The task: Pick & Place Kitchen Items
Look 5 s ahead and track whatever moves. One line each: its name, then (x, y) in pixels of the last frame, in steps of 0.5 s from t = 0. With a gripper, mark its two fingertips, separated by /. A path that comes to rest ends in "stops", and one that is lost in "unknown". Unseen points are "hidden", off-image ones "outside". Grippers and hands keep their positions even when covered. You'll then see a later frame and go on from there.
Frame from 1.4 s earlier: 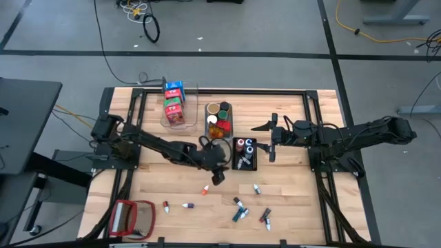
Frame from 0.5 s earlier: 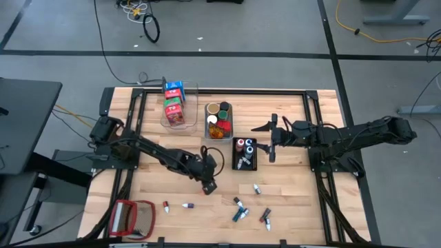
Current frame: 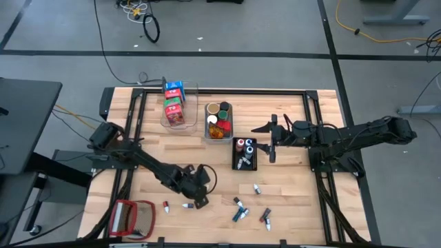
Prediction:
robot's left gripper: (204, 184)/(207, 191) (203, 183)/(207, 191) (196, 182)/(199, 190) (184, 180)/(188, 189) (175, 180)/(178, 190) (176, 178)/(171, 187) (179, 183)/(171, 189) (181, 186)/(174, 192) (178, 188)/(175, 191) (196, 180)/(195, 183) (235, 163)/(236, 167)

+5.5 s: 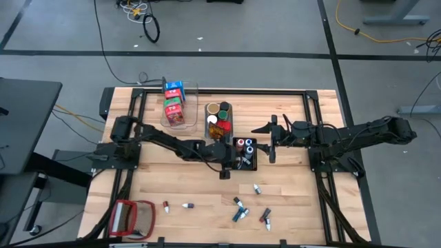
orange bottle with white cap: (239, 161) (244, 167) (245, 167) (245, 167) (245, 167) (245, 167) (245, 167) (245, 167) (244, 167) hidden hidden
robot's left gripper: (240, 158)/(240, 162) (241, 156)/(241, 164) (219, 134)/(220, 142) (207, 134)/(208, 141) stops
robot's right gripper: (250, 144)/(251, 131) (250, 143)/(251, 131) (247, 144)/(249, 133) (238, 175)/(238, 162) (241, 206)/(245, 198) (257, 194)/(265, 187) (253, 194)/(260, 186) (254, 188)/(259, 184) (249, 187)/(251, 184) (241, 158)/(243, 156) (239, 159)/(243, 155)

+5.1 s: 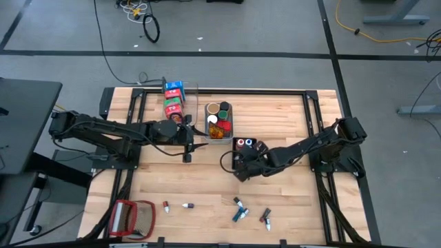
robot's right gripper: (239, 160)/(243, 154) (228, 177)/(232, 170) (229, 195)/(233, 184) (232, 201)/(236, 192) (238, 201)/(242, 192) (241, 199)/(243, 193) (234, 194)/(236, 190) (239, 159)/(241, 156) (240, 158)/(242, 154) (239, 164)/(243, 154) (241, 173)/(243, 164)

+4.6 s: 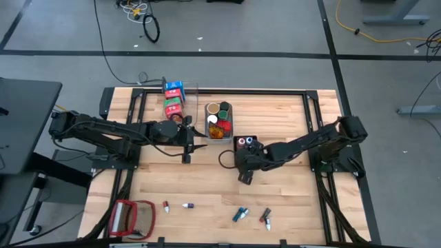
dark tube with red cap: (265, 215) (265, 215) (265, 215) (265, 215) (264, 215) (262, 215) (259, 215) (255, 214) (246, 208) (237, 193) (238, 171)
blue tube: (238, 214) (238, 214) (238, 214) (238, 214) (238, 214) (238, 214) (238, 214) (238, 214) (233, 212) (222, 206) (217, 204)
purple bottle with white cap: (244, 214) (244, 214) (244, 214) (244, 214) (244, 214) (244, 214) (244, 214) (244, 213) (240, 209) (234, 201) (234, 196)
robot's right gripper: (239, 167)/(243, 157) (243, 180)/(244, 170) (258, 209)/(254, 200) (270, 216)/(265, 207) (269, 214)/(263, 206) (267, 211)/(261, 205) (264, 210)/(259, 205) (260, 215)/(257, 212) (251, 208)/(248, 204) (242, 192)/(240, 189) (247, 166)/(248, 163)

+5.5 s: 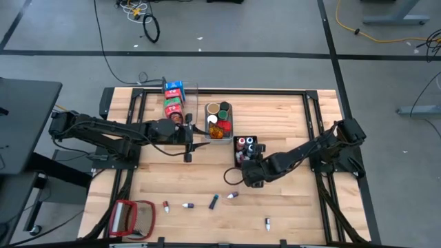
brown bottle with white cap: (267, 224) (267, 224) (267, 224) (267, 224) (267, 224) (267, 224) hidden (267, 224) (267, 223) (266, 221) (262, 213)
robot's right gripper: (249, 164)/(249, 160) (249, 164)/(249, 160) (246, 166)/(247, 160) (237, 174)/(238, 165) (245, 197)/(242, 189) (240, 209)/(236, 201) (259, 217)/(252, 208) (274, 228)/(264, 221) (271, 224)/(261, 219) (271, 224)/(265, 221) (263, 218)/(260, 215)

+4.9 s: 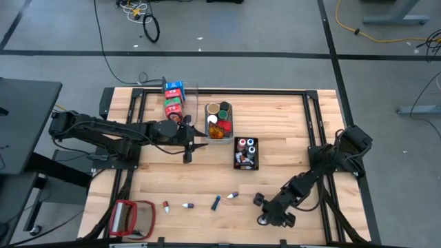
brown bottle with white cap: (265, 220) (249, 187) (240, 166) (241, 163) hidden (242, 165) stops
robot's right gripper: (266, 221)/(262, 218) (247, 198)/(246, 195) (239, 162)/(239, 157) (241, 166)/(242, 161) (237, 168)/(237, 159) (233, 188)/(231, 179) (231, 199)/(229, 191) (233, 200)/(232, 193) (232, 198)/(231, 193) (227, 197)/(226, 192) (225, 186)/(225, 186)

